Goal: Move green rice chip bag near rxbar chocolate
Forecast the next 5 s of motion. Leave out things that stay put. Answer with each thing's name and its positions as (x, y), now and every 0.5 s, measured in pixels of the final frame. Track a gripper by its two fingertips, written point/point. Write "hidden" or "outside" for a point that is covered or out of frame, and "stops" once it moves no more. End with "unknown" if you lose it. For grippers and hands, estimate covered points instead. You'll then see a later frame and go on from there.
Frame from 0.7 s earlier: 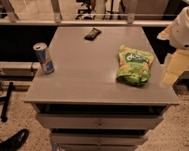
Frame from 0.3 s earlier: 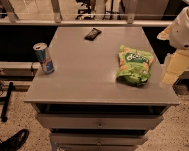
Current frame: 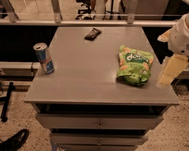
green rice chip bag: (135, 65) (135, 65) (135, 65) (135, 65) (135, 65) (135, 63) (135, 60) (136, 56) (137, 50) (133, 46) (125, 38)
robot gripper: (160, 86)/(159, 39) (150, 83)/(156, 40) (142, 82)/(154, 45) (135, 83)/(151, 50) (128, 83)/(145, 54) (128, 78)/(141, 56) (129, 72)/(137, 59) (129, 67)/(135, 58) (131, 60)/(137, 53) (128, 57)/(133, 49) (120, 49)/(125, 41)

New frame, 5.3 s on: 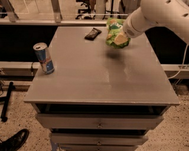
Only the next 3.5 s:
green rice chip bag: (119, 33) (112, 29) (108, 29) (106, 29) (106, 28) (106, 27) (105, 29) (105, 29)
robot gripper: (115, 43)/(119, 36) (110, 39)/(114, 32) (107, 37)/(111, 31) (106, 37)/(110, 30) (105, 36)/(109, 29) (105, 36)/(110, 27) (105, 40)/(111, 22) (105, 42)/(112, 18)

